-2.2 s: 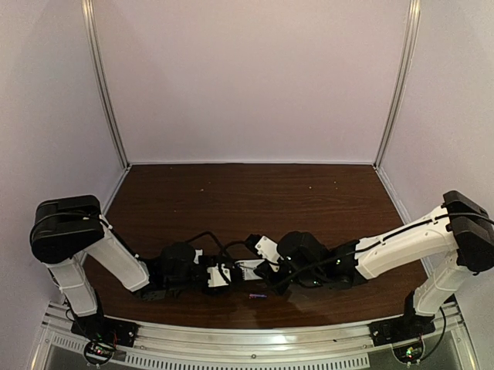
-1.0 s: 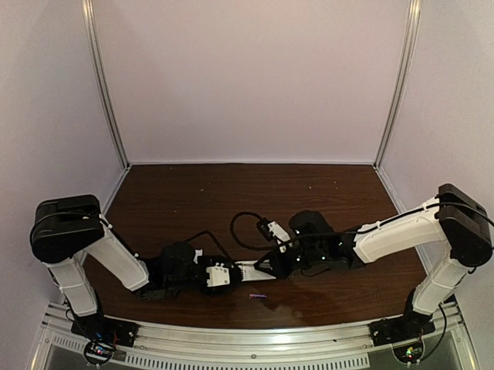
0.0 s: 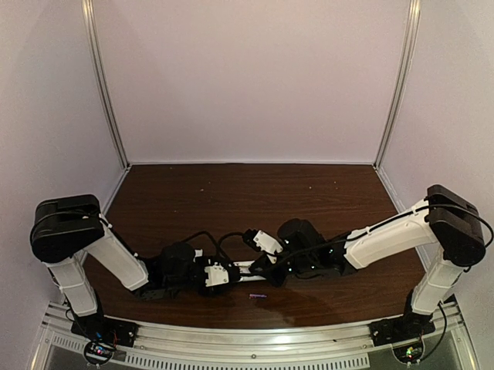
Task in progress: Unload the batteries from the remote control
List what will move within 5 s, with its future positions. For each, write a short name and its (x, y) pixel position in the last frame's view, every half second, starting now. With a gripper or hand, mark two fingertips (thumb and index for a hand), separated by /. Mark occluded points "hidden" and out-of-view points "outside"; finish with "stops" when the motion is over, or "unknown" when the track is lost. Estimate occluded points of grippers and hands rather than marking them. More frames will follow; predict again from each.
white remote control: (248, 271) (248, 272) (246, 271) (247, 275) (248, 279) (252, 276) (258, 270) (257, 268) (257, 265) (257, 252) (249, 231)
small clear-handled screwdriver: (247, 268) (248, 269) (245, 267) (246, 272) (247, 277) (255, 277) (255, 276) (250, 275) (259, 267) (277, 255) (291, 245)
left gripper: (236, 261)/(236, 283) (236, 262)/(236, 284) (235, 261)/(235, 283) (236, 265)/(235, 287) (237, 269)/(235, 291) (240, 265)/(238, 287) (244, 260)/(243, 282) (243, 258)/(243, 280) (242, 255)/(242, 278) (237, 245)/(242, 266) (228, 228)/(236, 247)
right gripper: (249, 270)/(250, 266) (249, 271)/(251, 267) (246, 268)/(248, 264) (247, 274)/(249, 270) (248, 280)/(251, 275) (257, 280)/(259, 276) (257, 279)/(259, 275) (252, 278)/(254, 273) (260, 271)/(263, 267) (276, 258)/(280, 254) (288, 247)/(292, 243)

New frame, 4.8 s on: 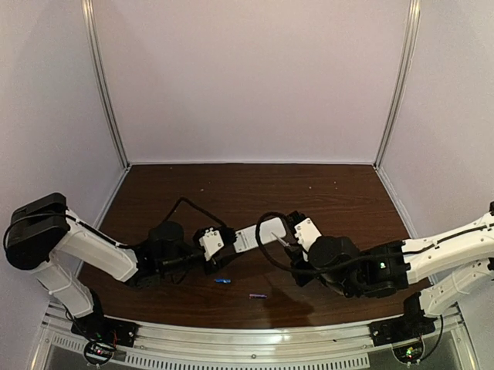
white remote control: (257, 236) (232, 222) (196, 220) (173, 232) (168, 239) (167, 241) stops
small clear-handled screwdriver: (288, 245) (297, 245) (298, 239) (302, 236) (306, 237) (307, 240) (307, 246) (306, 254) (300, 269) (296, 281) (293, 288)
left gripper: (234, 232)/(242, 251) (214, 221)/(226, 237) (183, 225)/(196, 233) (162, 239)/(177, 242) (158, 245)/(174, 248) (156, 247)/(173, 250) (151, 247)/(174, 249) (163, 248)/(189, 254) (216, 260)/(235, 279) (254, 272)/(262, 297) (273, 279)/(274, 302)
right gripper: (285, 248)/(289, 244) (293, 245)/(298, 241) (296, 242)/(301, 238) (301, 240)/(305, 235) (305, 241)/(308, 237) (305, 244)/(309, 240) (305, 249)/(309, 244) (304, 257)/(307, 252) (299, 272)/(302, 267) (295, 284)/(298, 279) (292, 291)/(295, 286)

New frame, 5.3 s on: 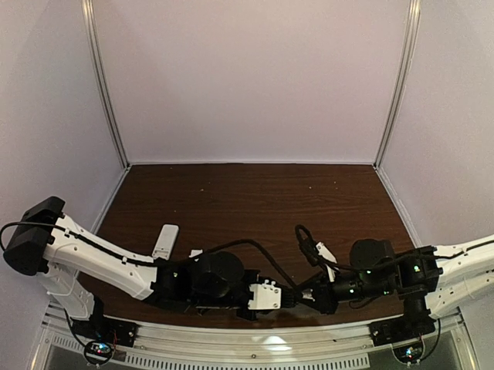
small clear-handled screwdriver: (291, 291) (290, 293) (288, 293) (287, 292) (281, 287) (260, 258) (244, 236) hidden hidden hidden hidden
left gripper: (283, 283)/(281, 304) (286, 289)/(285, 300) (287, 291)/(287, 296) (287, 290)/(287, 295) (282, 284)/(283, 290) (260, 256)/(262, 260) (233, 231)/(237, 233) (210, 226)/(214, 228) (196, 229)/(201, 230) (190, 231)/(195, 233) (187, 231)/(197, 234)
right gripper: (290, 294)/(293, 289) (289, 296)/(292, 289) (288, 297)/(294, 285) (286, 291)/(300, 273) (290, 270)/(316, 251) (296, 259)/(325, 241) (300, 254)/(330, 238) (300, 255)/(330, 239) (301, 258)/(331, 243) (302, 263)/(331, 248) (303, 264)/(331, 250)

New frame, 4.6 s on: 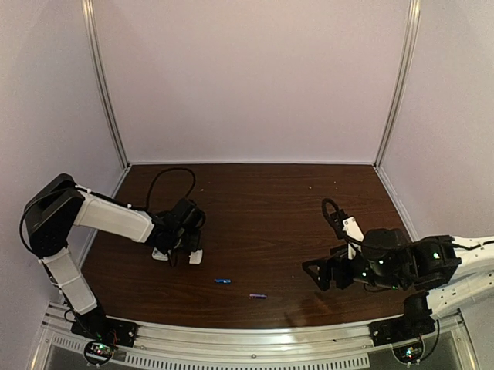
left gripper: (189, 232)/(194, 234) (186, 231)/(198, 234) (181, 224)/(198, 227) (172, 206)/(194, 209) (160, 190)/(185, 192) (136, 180)/(158, 181) (124, 192)/(146, 193) (123, 197)/(145, 198) (121, 198)/(142, 199) (118, 200)/(139, 200) (117, 201)/(138, 201)
right gripper: (302, 264)/(330, 250) (303, 264)/(331, 250) (307, 258)/(335, 246) (313, 245)/(343, 233) (319, 225)/(351, 214) (324, 177)/(358, 170) (341, 170)/(368, 169) (362, 187)/(384, 188) (361, 192)/(383, 193) (362, 197)/(384, 198) (363, 199)/(384, 200)

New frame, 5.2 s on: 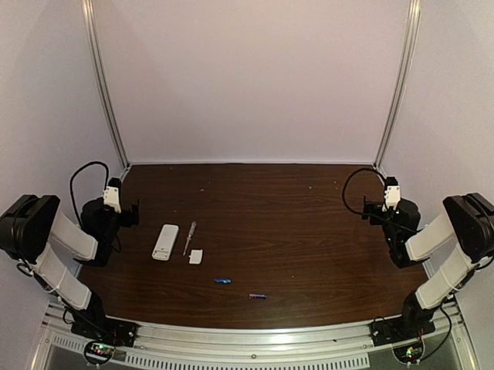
red and white remote control: hidden hidden hidden hidden hidden hidden hidden hidden hidden (299, 368) (313, 306)

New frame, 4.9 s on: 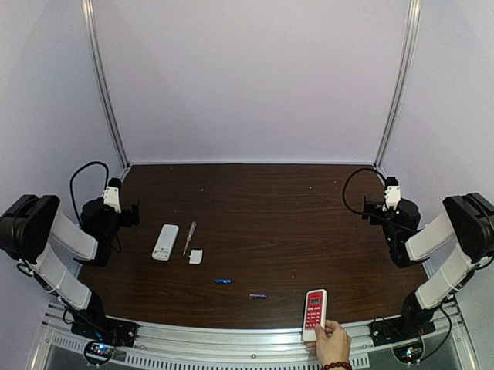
white remote control: (165, 242) (165, 242) (165, 242) (165, 242) (165, 242) (165, 243) (151, 277) (137, 321) hidden hidden hidden
blue battery: (222, 281) (222, 281) (222, 281) (221, 252) hidden hidden hidden hidden hidden hidden hidden
red and white remote control: (314, 315) (309, 282) stops
human hand with bead bracelet: (317, 326)/(324, 324) (315, 287)/(323, 286) (245, 285)/(244, 278) (221, 254)/(217, 256) (195, 249)/(197, 246) (156, 241)/(169, 233) (143, 270)/(155, 262) (130, 311)/(142, 302) outside outside outside

